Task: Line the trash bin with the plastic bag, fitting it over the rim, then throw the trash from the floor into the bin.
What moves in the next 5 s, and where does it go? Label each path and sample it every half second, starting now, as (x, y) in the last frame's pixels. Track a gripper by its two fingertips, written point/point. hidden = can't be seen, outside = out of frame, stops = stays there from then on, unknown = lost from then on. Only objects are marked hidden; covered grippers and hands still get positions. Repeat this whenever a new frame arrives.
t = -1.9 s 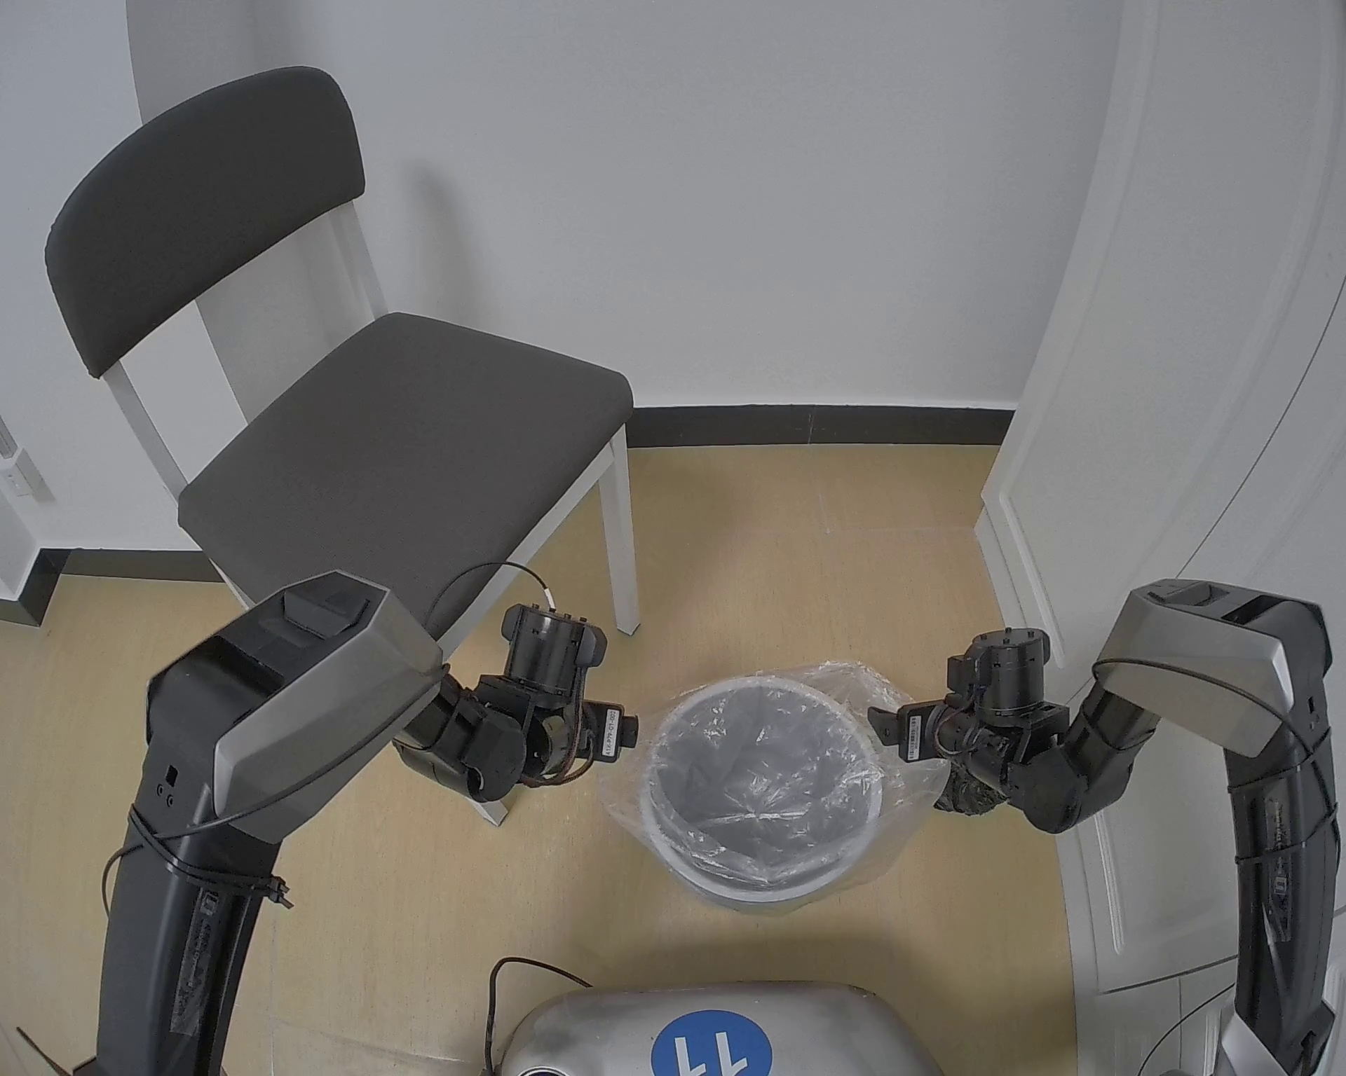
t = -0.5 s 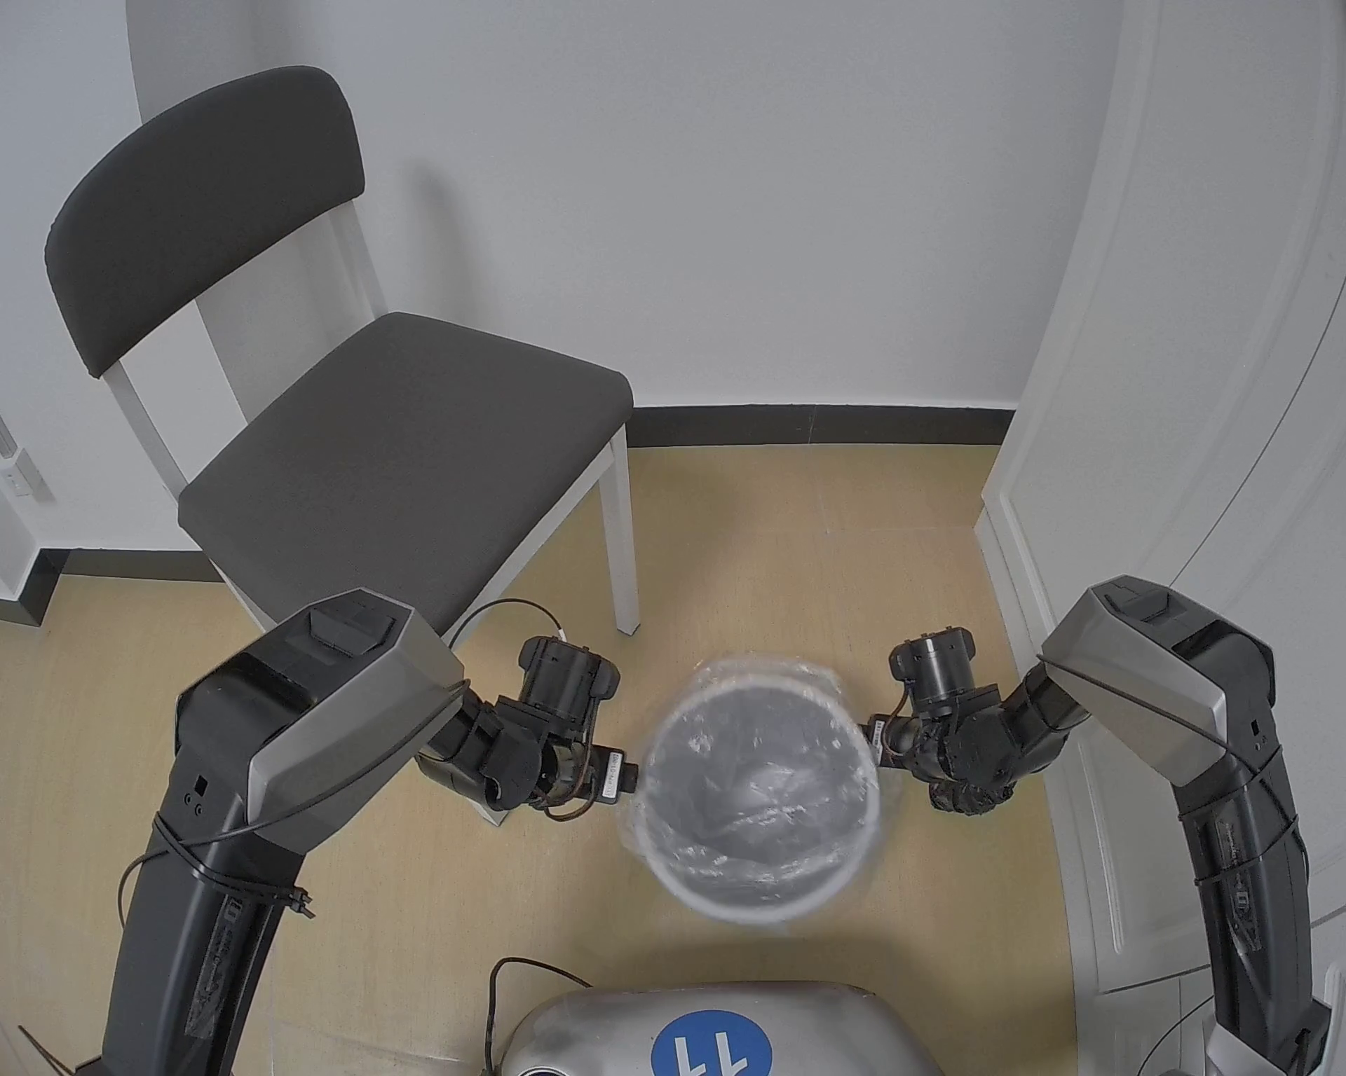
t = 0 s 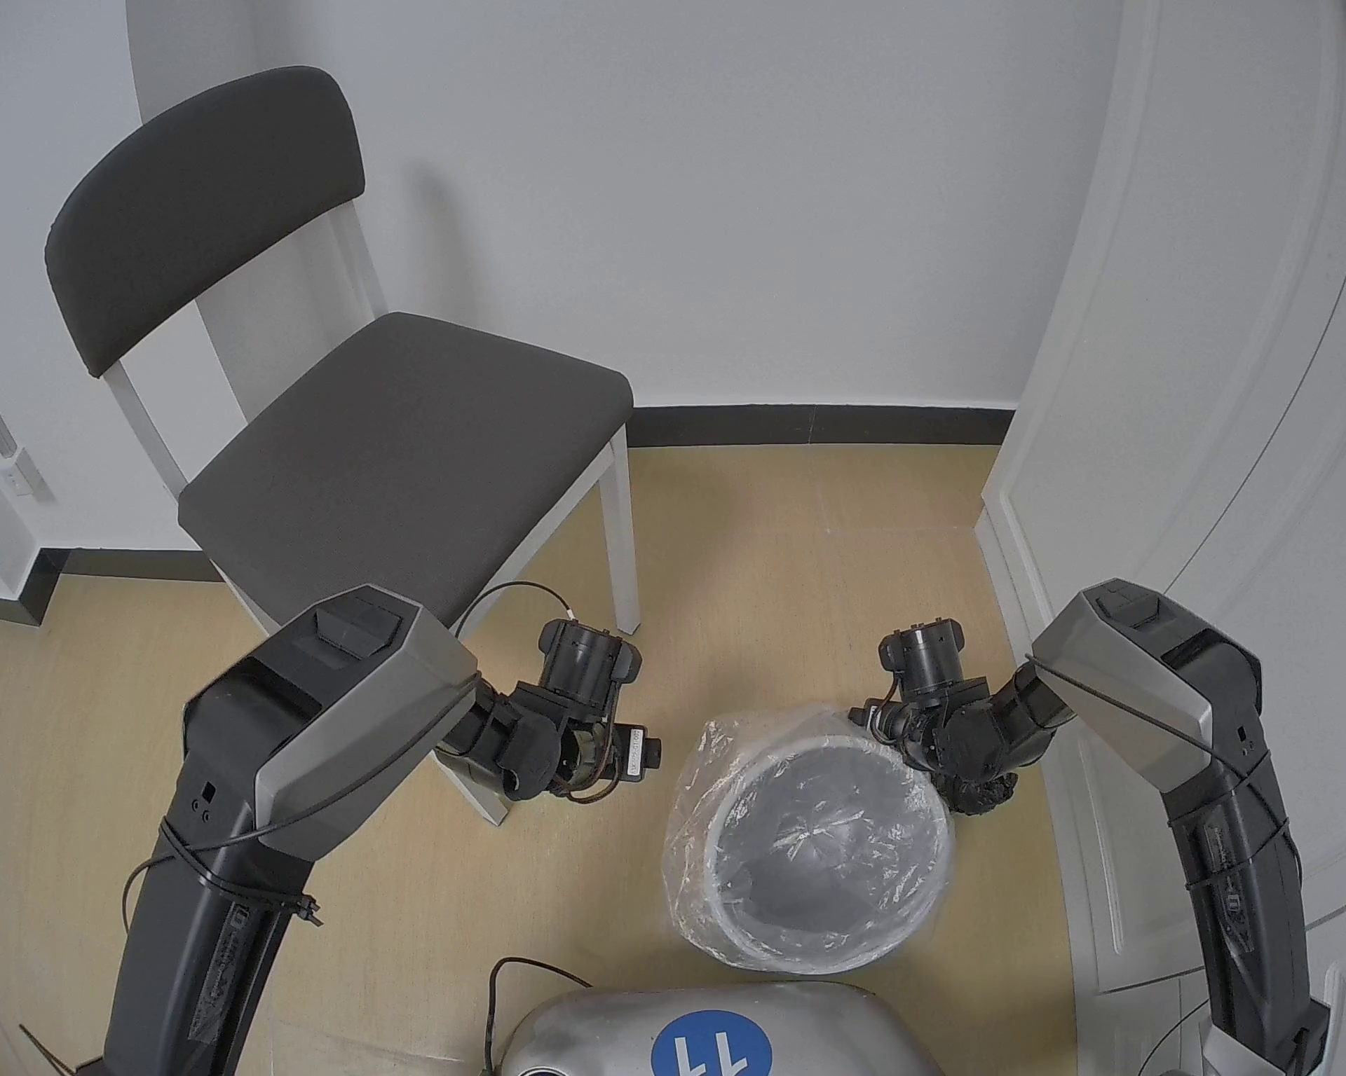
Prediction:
white round trash bin: (816, 847) (789, 788) (797, 784) (797, 784) (797, 784) (797, 784) (797, 784) (790, 771) (782, 755) (792, 756) (800, 767)
clear plastic bag: (808, 841) (780, 788) (789, 782) (789, 782) (789, 782) (789, 782) (790, 785) (789, 766) (787, 741) (792, 747) (796, 767)
robot's left gripper: (561, 745)/(651, 754) (557, 742)/(647, 750) (542, 734)/(630, 742) (534, 728)/(622, 736) (537, 725)/(626, 734) (538, 725)/(627, 734) (537, 724)/(626, 732) (537, 723)/(627, 731) (539, 710)/(629, 716) stops
robot's right gripper: (854, 720)/(934, 731) (889, 704)/(968, 712) (918, 670)/(997, 680) (879, 695)/(966, 689) (782, 862)/(864, 808) (768, 903)/(847, 846) (803, 875)/(807, 872) (814, 915)/(818, 912) (825, 855)/(829, 853) (830, 830)/(834, 828) (830, 876)/(834, 874)

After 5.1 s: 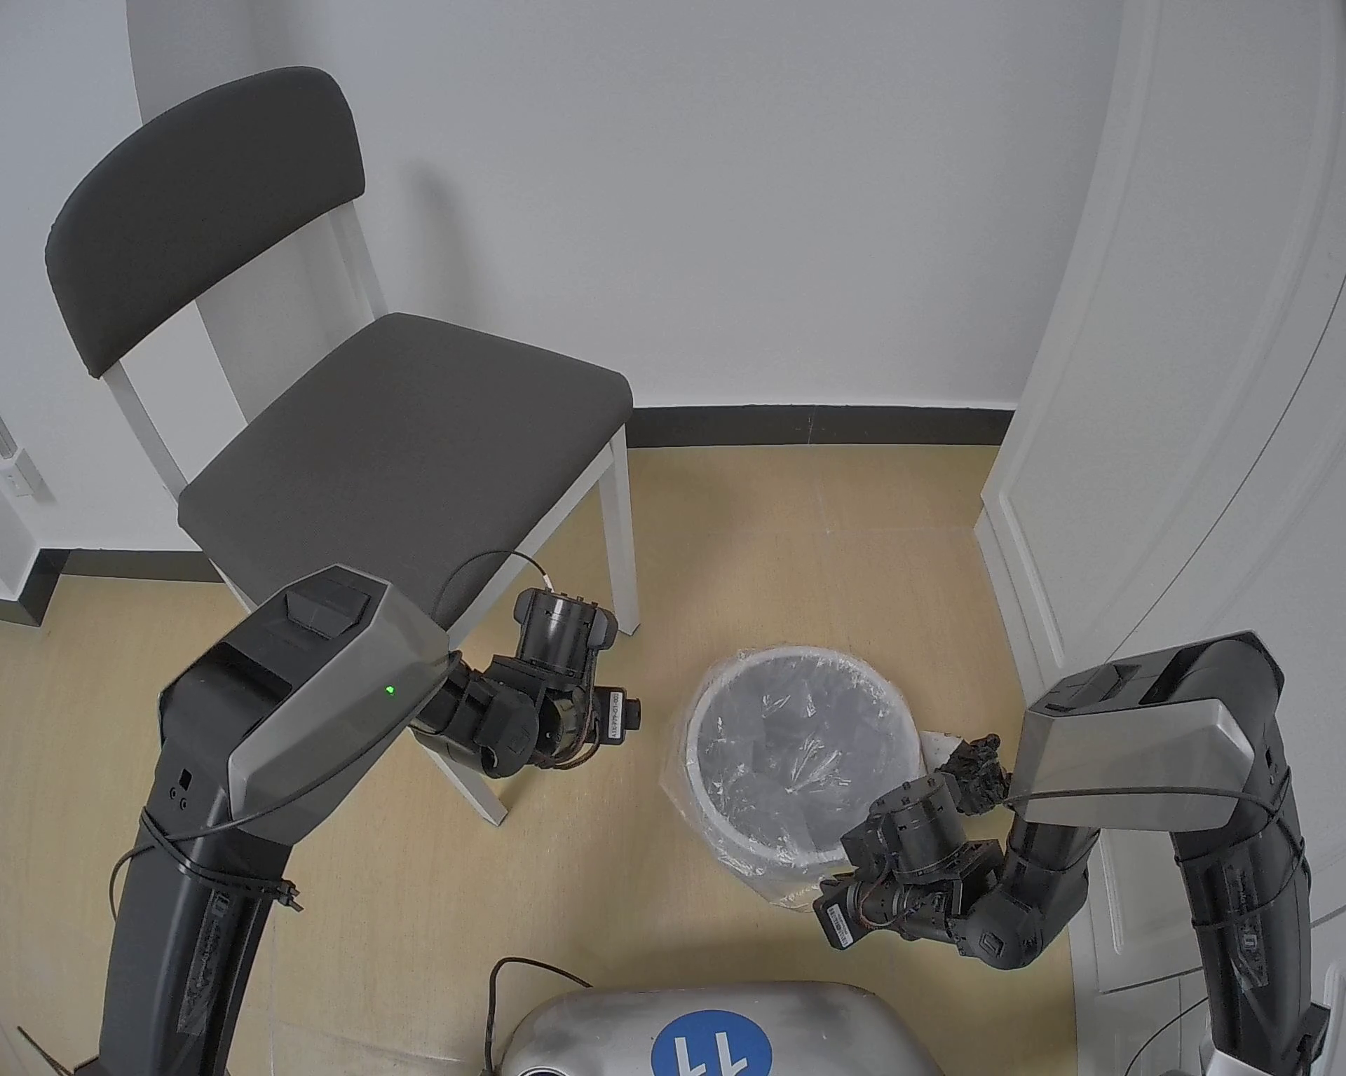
robot's left gripper: (538, 705)/(629, 712) (542, 698)/(634, 705) (600, 704)/(703, 719) (643, 727)/(748, 752) (674, 725)/(769, 767) (691, 758)/(777, 798) (663, 730)/(756, 761) (652, 727)/(746, 757) (627, 740)/(721, 767) (589, 751)/(687, 772) (590, 754)/(689, 766)
robot's right gripper: (827, 885)/(831, 882) (780, 924)/(856, 868) (770, 951)/(846, 876) (858, 800)/(943, 743) (962, 688)/(1043, 652) (999, 657)/(1077, 625) (995, 665)/(1073, 631) (991, 673)/(1069, 638) (992, 674)/(1070, 638) (992, 676)/(1069, 639) (970, 700)/(1047, 659)

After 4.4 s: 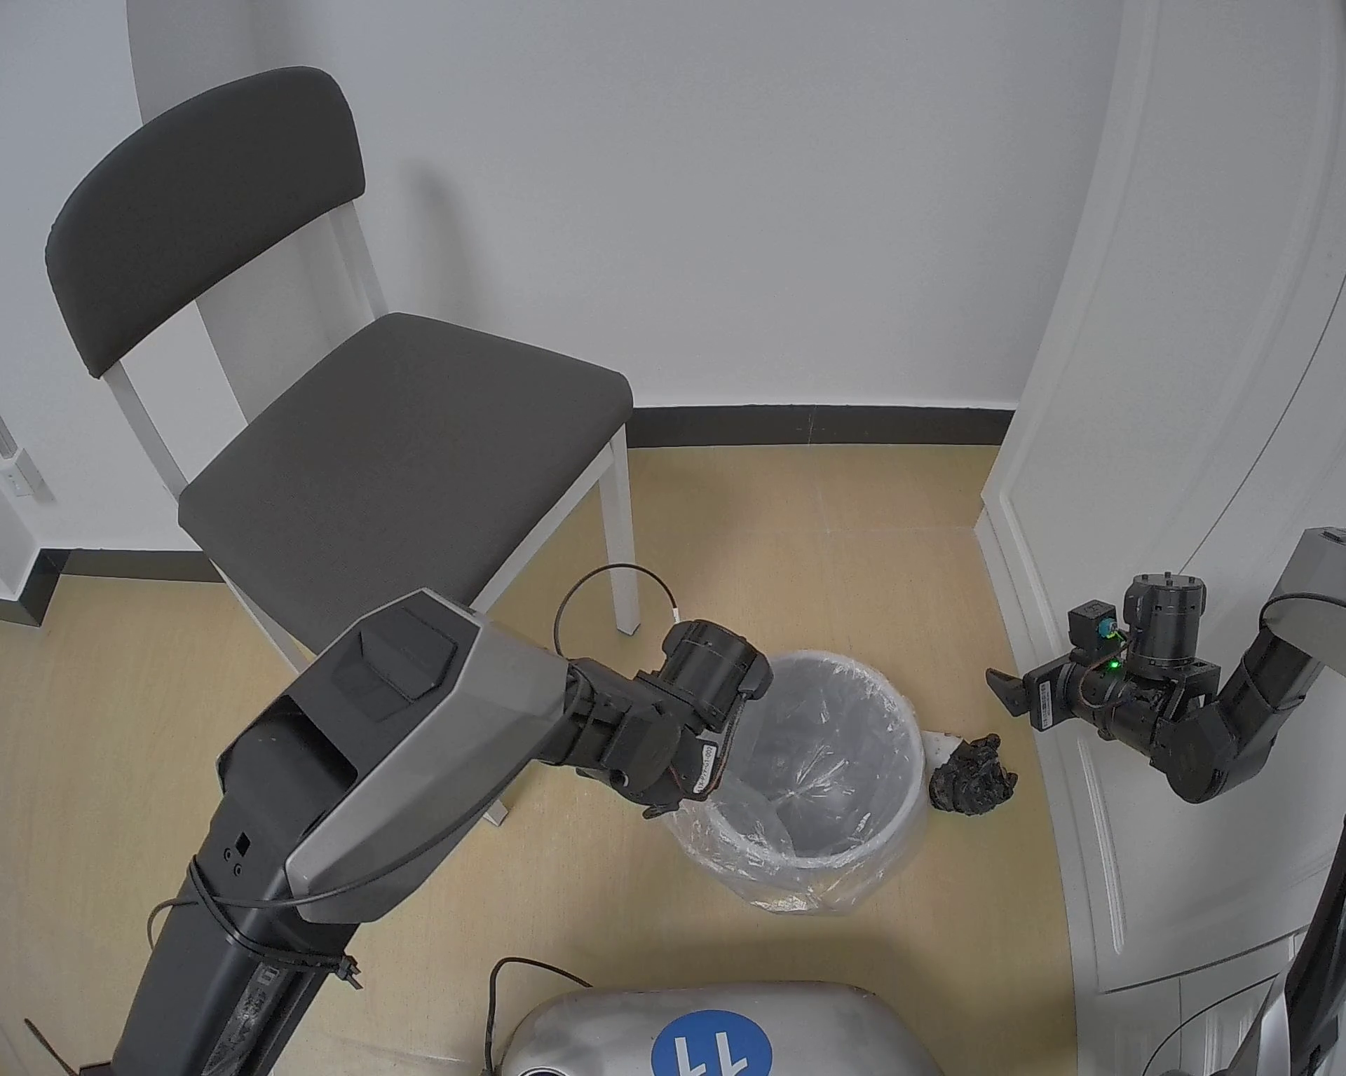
robot's left gripper: (593, 750)/(690, 772) (589, 752)/(688, 766) (572, 772)/(667, 781) (578, 776)/(674, 772) (575, 767)/(676, 762) (575, 756)/(678, 751) stops
robot's right gripper: (992, 675)/(1070, 638) (974, 695)/(1052, 654) (953, 717)/(1030, 675) (891, 725)/(974, 685) (867, 760)/(950, 711) (860, 775)/(941, 726) (908, 801)/(989, 748) (930, 813)/(1011, 761) (921, 814)/(1000, 768) (932, 835)/(1012, 788) (985, 798)/(1070, 774)

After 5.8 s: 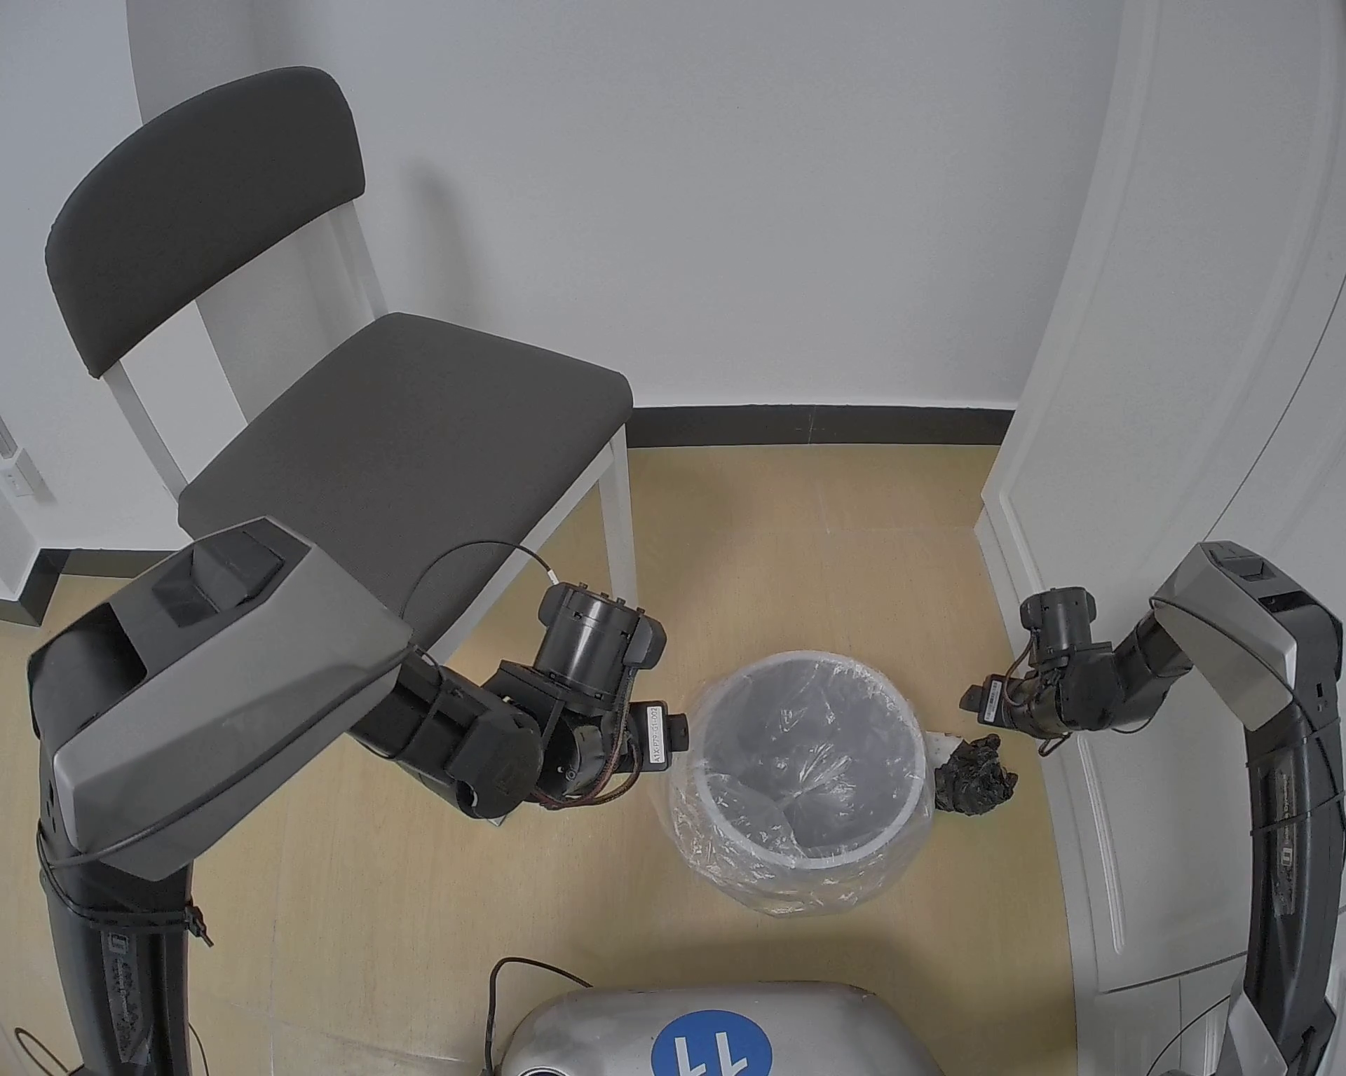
crumpled black and white trash: (970, 773) (970, 773) (970, 773) (970, 773) (972, 763) (983, 712) (995, 662) (1010, 616) (955, 640) (880, 671) (828, 712)
robot's left gripper: (570, 737)/(677, 732) (577, 751)/(680, 750) (578, 758)/(681, 757) (578, 760)/(681, 760) (575, 760)/(678, 759) (569, 742)/(674, 739) (553, 712)/(666, 714) (516, 619)/(652, 646) (384, 513)/(540, 576) (278, 440)/(432, 502) (247, 401)/(401, 457)
robot's right gripper: (968, 705)/(1039, 720) (953, 728)/(1019, 750) (948, 741)/(1013, 763) (980, 748)/(984, 750) (980, 748)/(984, 750) (983, 715)/(986, 717) (1007, 633)/(1011, 635) (1046, 562)/(1051, 564) (991, 569)/(996, 570) (917, 606)/(922, 608) (846, 651)/(850, 654)

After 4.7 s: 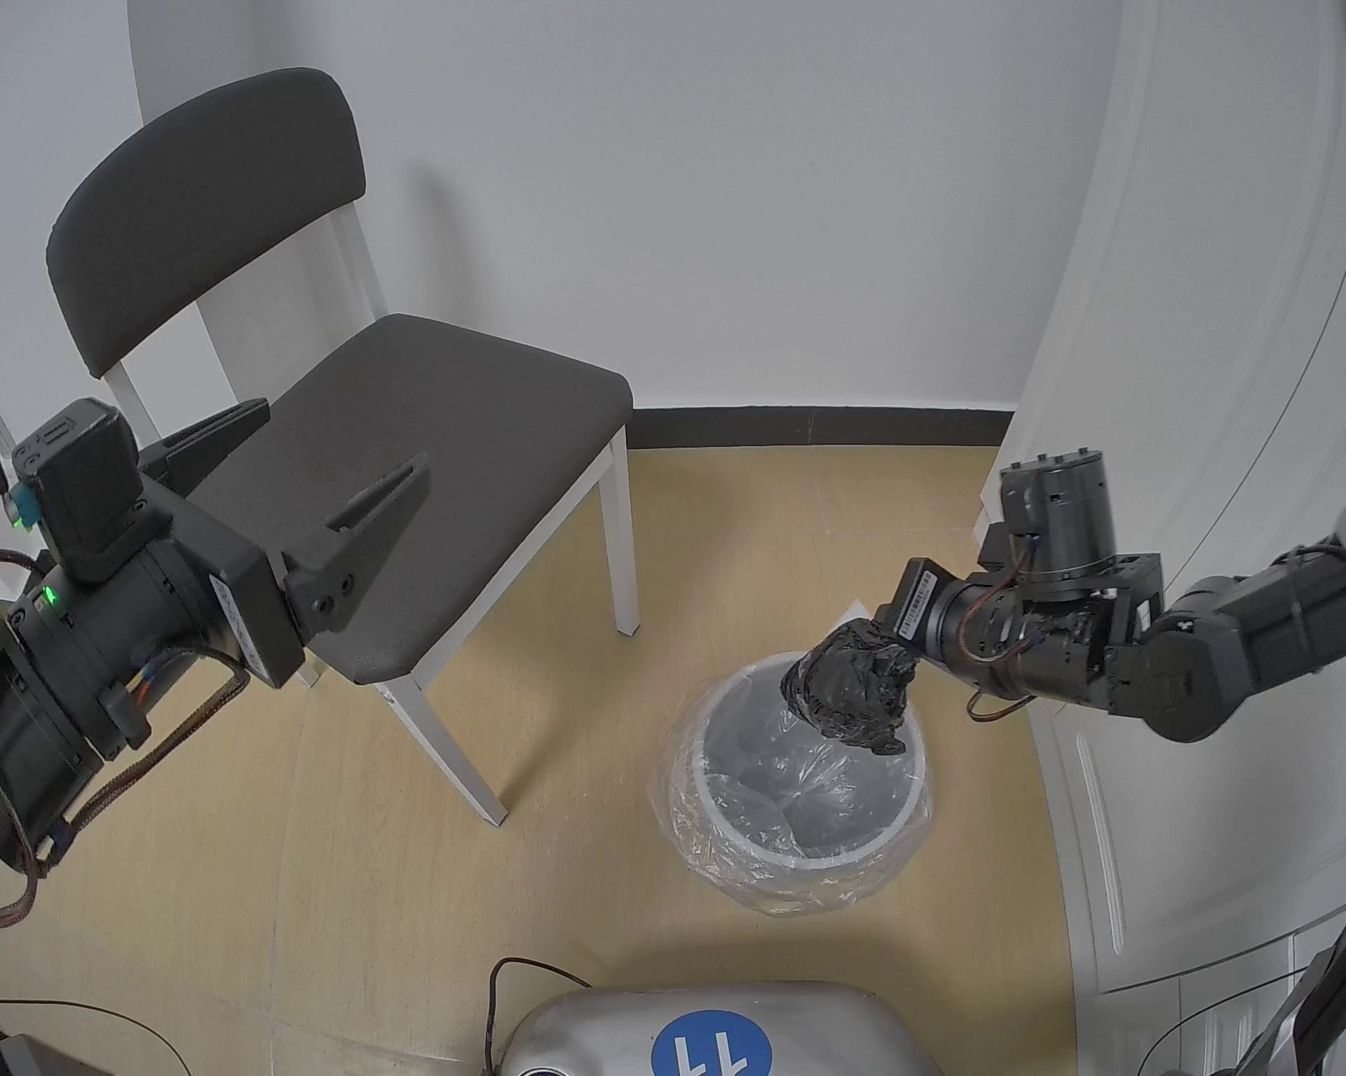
crumpled black and white trash: (850, 681) (814, 733) (792, 772) (774, 803) (770, 769) (776, 782) (793, 778) (799, 784) (801, 788) (791, 800) (789, 803)
robot's left gripper: (268, 415)/(424, 471) (221, 394)/(373, 452) (203, 400)/(353, 467) (203, 403)/(353, 474) (205, 406)/(357, 478) (209, 410)/(361, 483) (213, 412)/(366, 487) (215, 416)/(368, 491) stops
robot's right gripper: (880, 618)/(885, 620) (833, 682)/(837, 684) (809, 728)/(813, 730) (753, 787)/(758, 788) (777, 731)/(781, 733) (784, 746)/(788, 748) (806, 738)/(810, 740) (810, 748)/(814, 751) (813, 755)/(817, 757) (773, 732)/(848, 767) (772, 735)/(848, 769)

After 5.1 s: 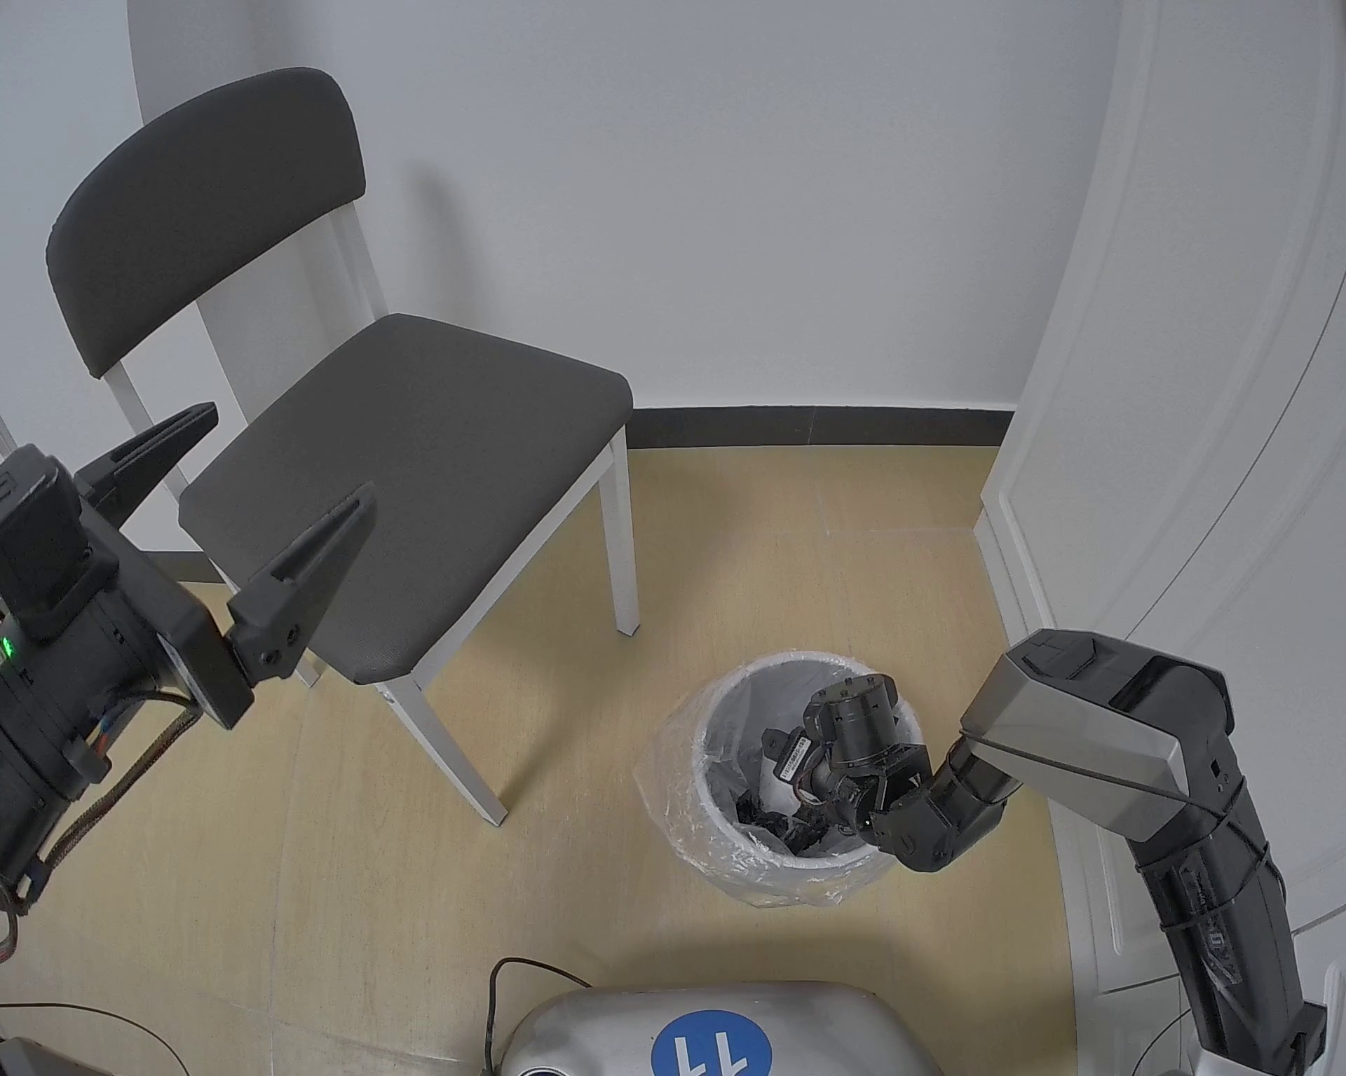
robot's left gripper: (217, 420)/(371, 500) (219, 427)/(372, 512) (235, 449)/(386, 529) (295, 466)/(449, 548) (305, 475)/(457, 558) (304, 463)/(457, 542) (230, 343)/(382, 375) outside/(72, 514) outside outside/(28, 850) (33, 895)/(112, 916)
robot's right gripper: (772, 736)/(848, 769) (767, 737)/(844, 769) (766, 738)/(843, 770) (766, 739)/(843, 772) (761, 764)/(850, 778) (830, 687)/(933, 680) (1001, 517)/(1108, 519) (1298, 413)/outside outside outside (1277, 891)/(1342, 855)

